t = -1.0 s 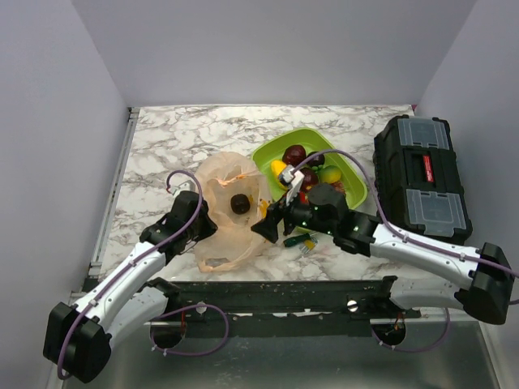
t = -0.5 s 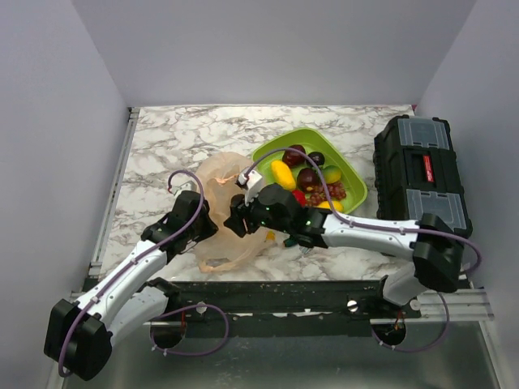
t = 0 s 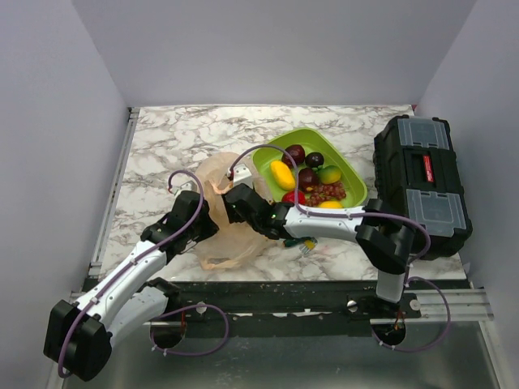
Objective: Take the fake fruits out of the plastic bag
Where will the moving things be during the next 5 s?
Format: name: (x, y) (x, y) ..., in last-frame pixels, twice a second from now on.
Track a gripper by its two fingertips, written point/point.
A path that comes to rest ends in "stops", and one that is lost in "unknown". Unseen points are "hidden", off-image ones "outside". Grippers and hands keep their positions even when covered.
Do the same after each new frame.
translucent peach plastic bag: (231, 211) (231, 210) (230, 211) (230, 204) (220, 194) (209, 196) (204, 202) stops
dark round fake fruit: hidden hidden hidden (234, 198) (245, 201) (269, 196) hidden hidden hidden (278, 160) (278, 160)
robot's left gripper: (217, 226)/(217, 226) (218, 226)/(218, 226) (218, 226)/(218, 226) (215, 222)/(215, 222) (203, 202)/(203, 202) (173, 210)/(196, 197) (160, 196)/(189, 183) (188, 192)/(216, 191) (211, 197)/(235, 204) (210, 187)/(234, 196) (168, 164)/(199, 173)
robot's right gripper: (228, 208)/(241, 202) (228, 207)/(251, 199) (231, 205)/(246, 199) (226, 203)/(241, 196) (235, 209)/(248, 200) (263, 199)/(279, 191) (274, 174)/(290, 171) (258, 166)/(274, 164) (262, 171)/(286, 169) (298, 161)/(326, 159) (350, 156)/(380, 153)

